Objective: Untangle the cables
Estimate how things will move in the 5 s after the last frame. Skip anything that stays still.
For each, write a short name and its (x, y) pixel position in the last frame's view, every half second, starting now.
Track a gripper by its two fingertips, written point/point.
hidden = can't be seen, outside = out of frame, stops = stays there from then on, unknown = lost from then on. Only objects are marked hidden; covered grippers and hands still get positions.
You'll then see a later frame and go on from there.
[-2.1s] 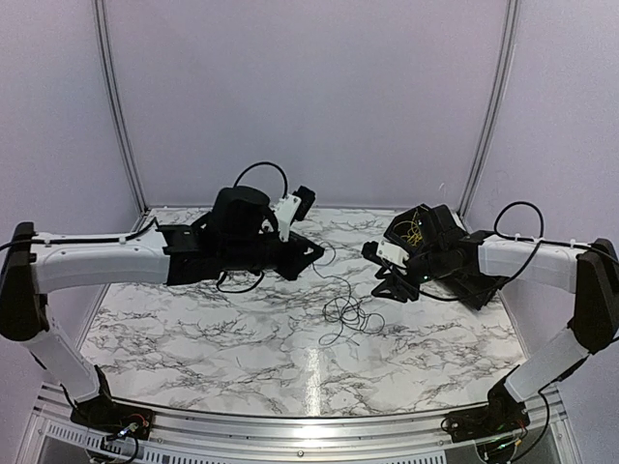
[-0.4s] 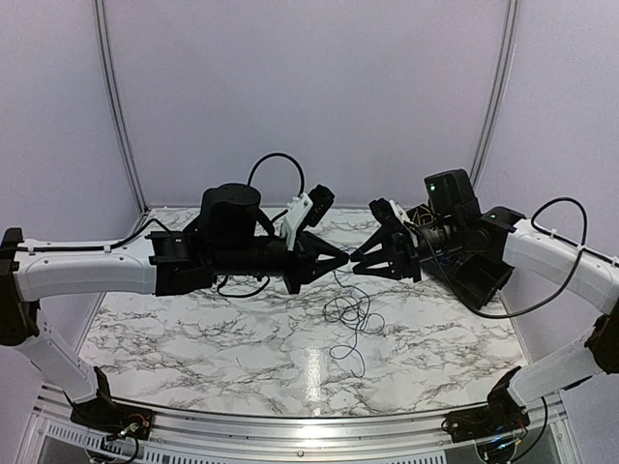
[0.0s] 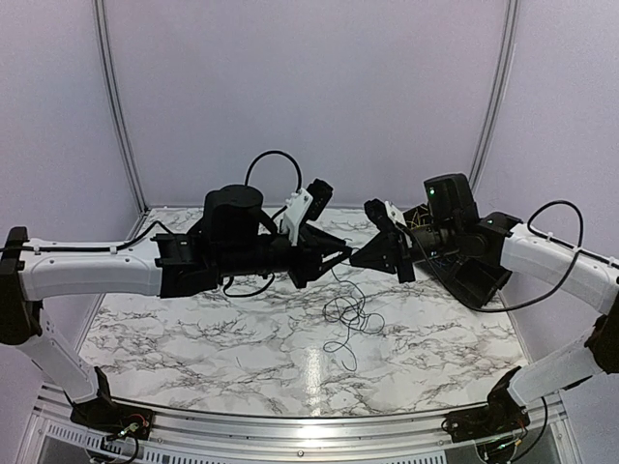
blue cable: (348, 307) (345, 289) (353, 288) (350, 290) (341, 289) (336, 275) (374, 238) (416, 225) (431, 249) (429, 252) (426, 252)
robot's left gripper: (344, 246)/(350, 253) (327, 273)/(347, 284) (299, 319)/(319, 323) (318, 333)/(324, 332) (262, 338)/(263, 337) (232, 343)/(232, 342) (279, 278)/(280, 278) (388, 215)/(388, 215) (394, 238)/(394, 238) stops
robot's right gripper: (351, 262)/(351, 262) (357, 249)/(357, 249) (368, 248)/(368, 248) (369, 250)/(369, 250) (397, 228)/(397, 228) (430, 213)/(430, 213) (450, 177)/(450, 177) (464, 203)/(464, 203) (459, 229)/(474, 227) (426, 251)/(439, 235) (400, 269)/(408, 250)

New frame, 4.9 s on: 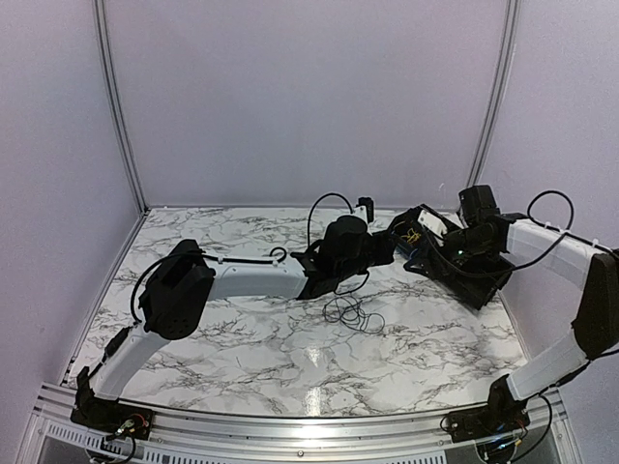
blue cable: (426, 252) (427, 251) (443, 243) (444, 249) (445, 252) (445, 252) (445, 252) hidden hidden hidden (445, 252)
black cable: (355, 315) (355, 315) (355, 315) (355, 315) (355, 315) (355, 315) (355, 315) (355, 315) (355, 315) (358, 304) (360, 255)
black cable: (346, 312) (346, 312) (346, 312) (346, 312) (346, 312) (346, 312) (346, 312) (346, 312) (346, 312) (348, 304) (351, 274)
robot's left gripper: (395, 240)/(395, 240) (387, 246)/(393, 245) (359, 243)/(376, 243) (327, 255)/(345, 259) (313, 244)/(331, 247) (313, 244)/(331, 247) (312, 247)/(330, 249) (317, 306)/(331, 306) (321, 310)/(334, 309) (331, 298)/(348, 300) (315, 264)/(333, 267)
robot's right gripper: (405, 267)/(413, 246) (404, 250)/(404, 250) (441, 219)/(441, 219) (446, 238)/(446, 238) (446, 242)/(446, 242) (448, 253)/(454, 249) (454, 220)/(466, 213) (382, 293)/(385, 279) (376, 325)/(378, 313) (380, 301)/(380, 301) (378, 231)/(378, 231)

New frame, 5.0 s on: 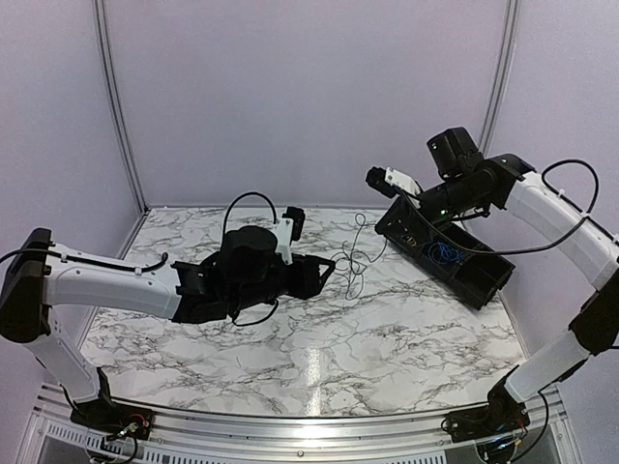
black cable: (360, 250) (356, 266) (368, 196) (375, 198) (368, 217) (368, 218) (367, 219) (365, 221) (365, 221) (384, 198) (406, 182)
black cable: (351, 272) (345, 312) (364, 324) (363, 307) (362, 301) (367, 311) (365, 313) (365, 312) (366, 314) (350, 320) (348, 334)
robot's left gripper: (315, 263)/(334, 265) (344, 265)/(362, 265) (328, 304)/(343, 303) (299, 301)/(316, 300) (305, 295)/(323, 305) (331, 288)/(349, 302) (351, 282)/(367, 298) (322, 306)/(339, 318) (365, 311)/(382, 325) (352, 335)/(352, 335) (325, 331)/(341, 340)
robot's right gripper: (377, 231)/(377, 231) (364, 234)/(364, 234) (402, 133)/(402, 133) (402, 144)/(402, 144) (388, 176)/(388, 175) (386, 179)/(386, 179) (385, 180)/(385, 180) (382, 182)/(382, 182) (382, 182)/(382, 182) (415, 124)/(415, 124) (431, 158)/(431, 158)

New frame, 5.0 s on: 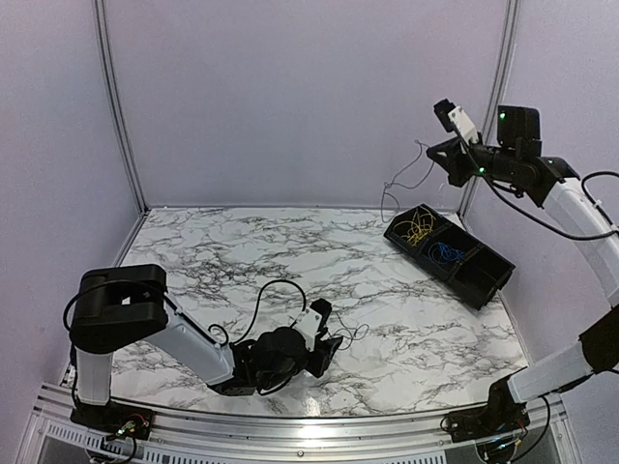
black cable: (403, 181) (467, 212) (476, 258) (478, 266) (476, 271) (477, 274) (478, 277) stops
robot's left gripper: (327, 332)/(342, 341) (319, 352)/(339, 366) (315, 346)/(336, 359) (310, 345)/(332, 357) (309, 345)/(331, 357) (309, 345)/(331, 357) (305, 346)/(327, 358) (301, 344)/(324, 356) (316, 318)/(333, 325) (336, 317)/(346, 320) (334, 318)/(346, 322)
robot's right gripper: (429, 152)/(429, 152) (492, 189)/(492, 189) (508, 232)/(508, 232) (492, 255)/(492, 255) (484, 267)/(484, 267) (488, 261)/(488, 261) (484, 274)/(491, 274) (470, 245)/(482, 238) (393, 308)/(395, 296) (384, 338)/(385, 326) (371, 344)/(373, 334)

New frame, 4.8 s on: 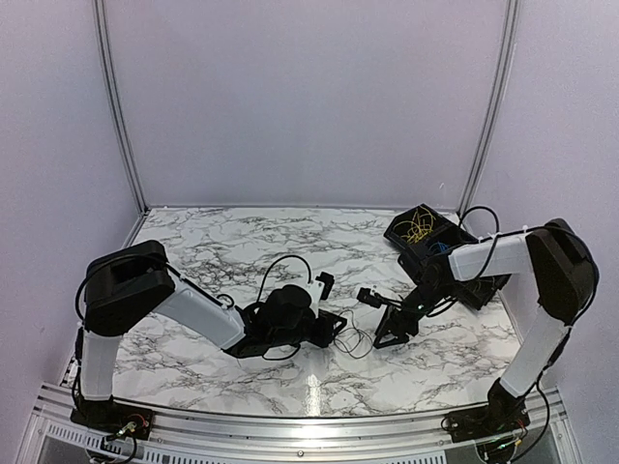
black cable: (352, 337) (351, 344) (358, 324) (362, 308) (364, 306) (366, 315) (364, 318) (362, 322) (360, 318) (358, 311) (346, 297)
robot's left gripper: (337, 319)/(345, 322) (331, 317)/(343, 320) (320, 304)/(335, 310) (312, 297)/(329, 301) (316, 325)/(331, 327) (320, 327)/(334, 336) (342, 319)/(350, 331) (344, 335)/(350, 348) (350, 340)/(351, 344) (332, 333)/(332, 334) (273, 335)/(273, 335)
robot's right gripper: (375, 346)/(377, 335) (369, 341)/(369, 341) (371, 272)/(371, 272) (380, 261)/(380, 261) (383, 268)/(383, 268) (381, 274)/(381, 274) (379, 276)/(379, 276) (375, 281)/(375, 281) (373, 281)/(373, 281) (388, 270)/(388, 270) (405, 261)/(405, 261)

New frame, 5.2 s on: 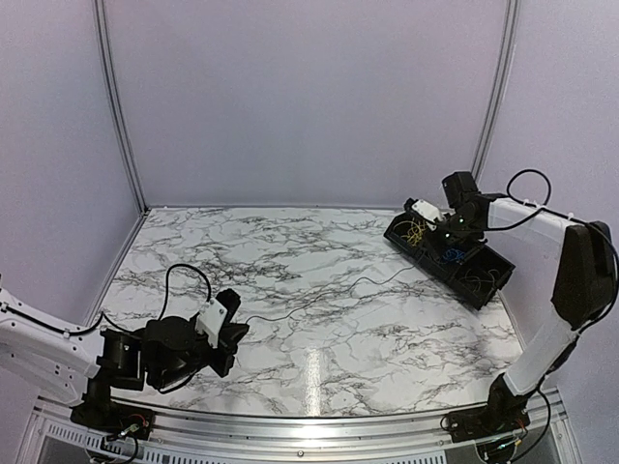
black cable: (339, 289) (336, 273) (401, 267) (457, 293) (455, 294) (451, 296) (450, 298) (461, 283) (476, 274) (477, 276) (475, 280)
robot's left gripper: (247, 329)/(247, 329) (229, 319)/(230, 319) (332, 311)/(333, 311) (441, 296)/(441, 296) (429, 293)/(429, 293) (427, 290)/(427, 290) (425, 292)/(425, 292) (403, 297)/(417, 303) (378, 316)/(392, 322) stops
robot's right gripper: (423, 246)/(423, 245) (444, 222)/(444, 222) (480, 222)/(480, 222) (489, 258)/(504, 250) (473, 259)/(487, 242) (448, 294)/(453, 273) (446, 290)/(450, 279) (459, 268)/(459, 268) (498, 235)/(498, 234) (508, 217)/(509, 217) (497, 238)/(497, 238)

